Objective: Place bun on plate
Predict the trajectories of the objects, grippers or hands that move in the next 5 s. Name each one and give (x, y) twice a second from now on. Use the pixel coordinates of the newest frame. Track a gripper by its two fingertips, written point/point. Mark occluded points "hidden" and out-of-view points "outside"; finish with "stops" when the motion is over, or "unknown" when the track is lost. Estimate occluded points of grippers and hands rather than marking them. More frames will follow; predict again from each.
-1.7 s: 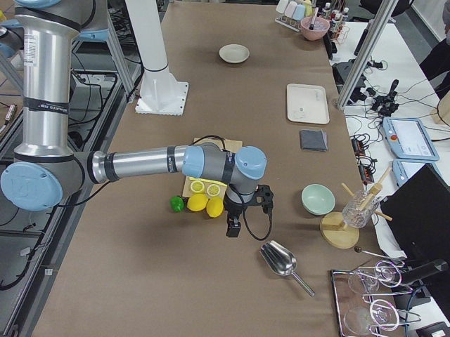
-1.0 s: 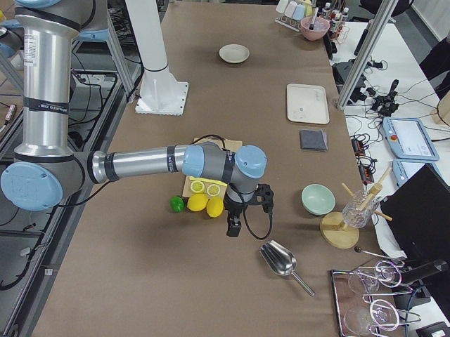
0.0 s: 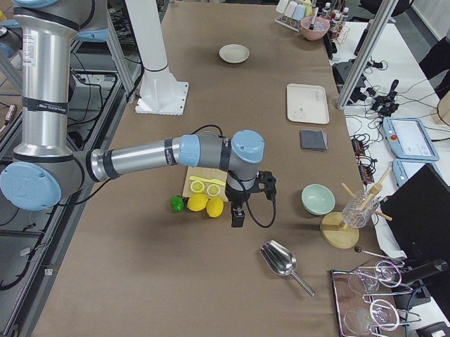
round cream plate: (234, 53) (234, 53) (234, 53) (234, 53) (234, 53) (234, 53) (234, 53) (234, 53) (234, 53) (237, 55) (243, 57)
robot's left gripper: outside outside outside outside outside/(260, 2) (259, 14)/(257, 17) (252, 28)/(251, 32) (244, 40)/(244, 43) (237, 46)/(237, 48) stops
robot's right gripper: (232, 201)/(235, 224) (246, 192)/(252, 216) (250, 189)/(257, 213) (249, 184)/(256, 208) (251, 178)/(256, 201) (254, 167)/(257, 188) (258, 154)/(259, 174) (260, 148)/(261, 167) stops

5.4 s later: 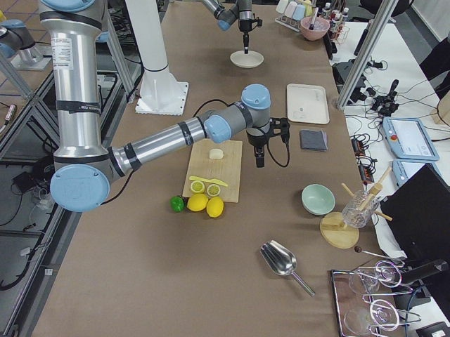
round cream plate: (247, 59) (240, 74) (233, 89) (230, 98) stops
robot's left gripper: (245, 53)/(245, 53) (244, 71)/(244, 72) (230, 87)/(230, 87) (230, 90)/(230, 90) (239, 78)/(239, 80) (255, 54)/(255, 56) (265, 30)/(264, 34) (270, 16)/(268, 21) stops
robot's right gripper: (259, 147)/(260, 166) (259, 147)/(260, 166) (259, 147)/(260, 166) (259, 147)/(260, 166) (258, 144)/(259, 163) (251, 135)/(250, 152) (240, 134)/(238, 149) (224, 145)/(222, 160) (217, 148)/(215, 162) stops

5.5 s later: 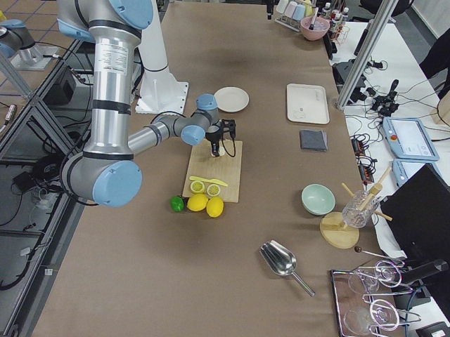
small pale bun: (218, 152) (222, 143) (229, 118) (235, 95) stops
robot's left gripper: (270, 15)/(268, 20) (270, 15)/(268, 20) (270, 15)/(268, 20) (270, 15)/(268, 20) (269, 15)/(268, 20) (269, 15)/(268, 20) (270, 13)/(269, 18) outside/(269, 2) outside outside outside
robot's right gripper: (218, 148)/(218, 157) (221, 145)/(221, 147) (230, 118)/(230, 120) (236, 99)/(236, 100) (233, 95)/(232, 100) (232, 90)/(230, 101) (234, 84)/(232, 96) (247, 87)/(246, 100) (259, 104)/(259, 118) (265, 135)/(269, 152) (260, 170)/(266, 190)

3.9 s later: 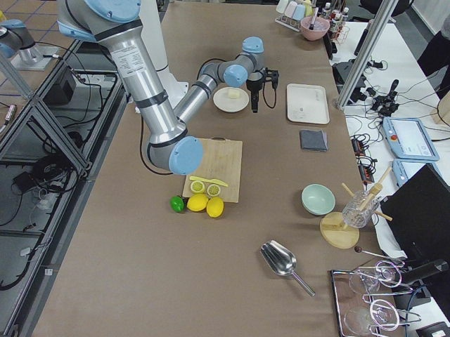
robot's right gripper: (258, 102)/(258, 115) (264, 131)/(268, 147) (262, 165)/(268, 185) (229, 212)/(229, 237) (214, 224)/(212, 250) (217, 221)/(215, 247) (218, 220)/(216, 246) (220, 218)/(218, 244) stops

